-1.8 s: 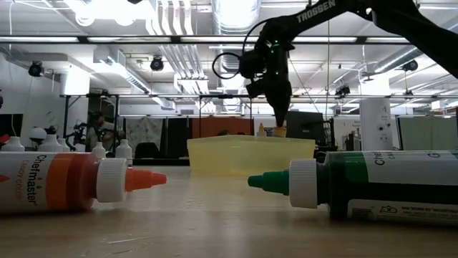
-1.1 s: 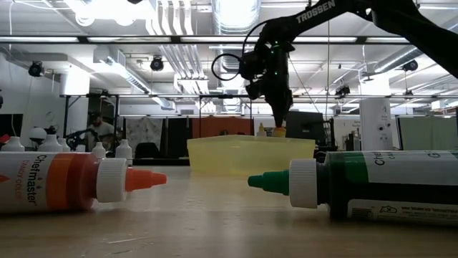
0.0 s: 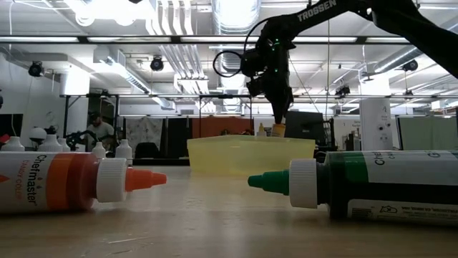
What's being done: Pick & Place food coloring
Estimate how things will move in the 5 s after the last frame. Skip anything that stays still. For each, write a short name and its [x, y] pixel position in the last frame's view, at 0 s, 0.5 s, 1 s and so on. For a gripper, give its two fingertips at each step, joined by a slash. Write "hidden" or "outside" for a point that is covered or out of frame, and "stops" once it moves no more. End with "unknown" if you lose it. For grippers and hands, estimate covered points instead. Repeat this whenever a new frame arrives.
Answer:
yellow food coloring bottle: [278, 135] [278, 138] [280, 144] stops
robot's right gripper: [278, 124]/[279, 124] [278, 125]/[279, 126] [279, 131]/[281, 132] [279, 137]/[281, 138] [279, 137]/[281, 139] [274, 125]/[278, 127] [264, 91]/[268, 96] [260, 45]/[261, 54] [283, 22]/[284, 38] outside/[332, 25] [433, 30]/[397, 57]

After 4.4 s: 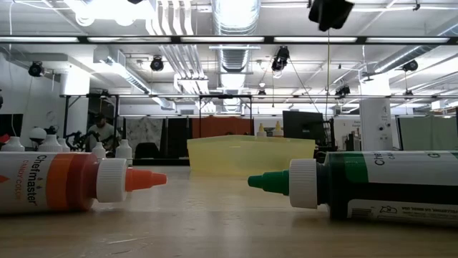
red food coloring bottle: hidden hidden hidden hidden hidden hidden hidden hidden [324, 62] [267, 9] hidden
robot's right gripper: [329, 5]/[320, 28] [415, 24]/[385, 50] [454, 34]/[414, 65] outside/[420, 116] [448, 145]/[410, 148] [451, 171]/[413, 171] [455, 201]/[420, 198] [443, 189]/[425, 189] [372, 80]/[361, 89] [281, 7]/[280, 18] outside/[253, 0]

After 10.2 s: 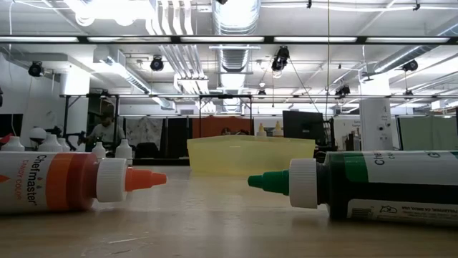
red food coloring bottle: [221, 1] [206, 14] [219, 44] [223, 74] [212, 103] [202, 132] [202, 137] [202, 142] [202, 146] stops
robot's left gripper: outside [196, 8]/[197, 2] [210, 35]/[211, 29] [216, 63]/[218, 60] [212, 96]/[214, 95] [200, 117]/[202, 117] [199, 129]/[201, 129] [198, 133]/[200, 133] [200, 133]/[205, 132] [201, 126]/[206, 126] [207, 109]/[212, 107]

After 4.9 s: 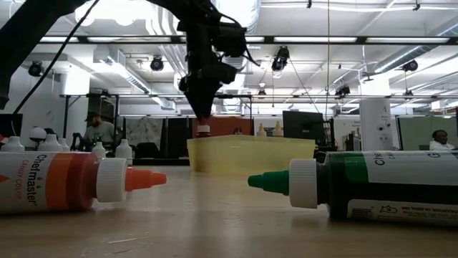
robot's left gripper: [202, 116]/[207, 115] [228, 60]/[234, 53] outside outside outside outside outside outside outside outside outside
robot's right gripper: outside outside outside outside outside outside outside outside outside [452, 39]/[394, 90] [452, 151]/[396, 159]

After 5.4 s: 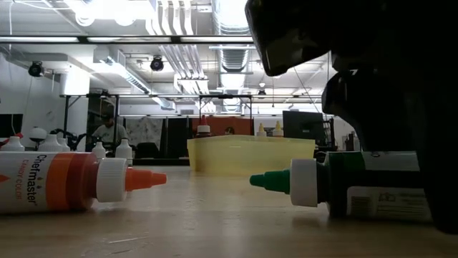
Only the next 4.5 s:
green food coloring bottle: [378, 185] [378, 185] [378, 184] [385, 183] [381, 48] hidden hidden hidden hidden hidden
robot's right gripper: outside/[401, 211] [455, 237]/[407, 217] [444, 232]/[417, 222] [446, 231]/[420, 222] [436, 77]/[414, 93] outside outside outside outside outside

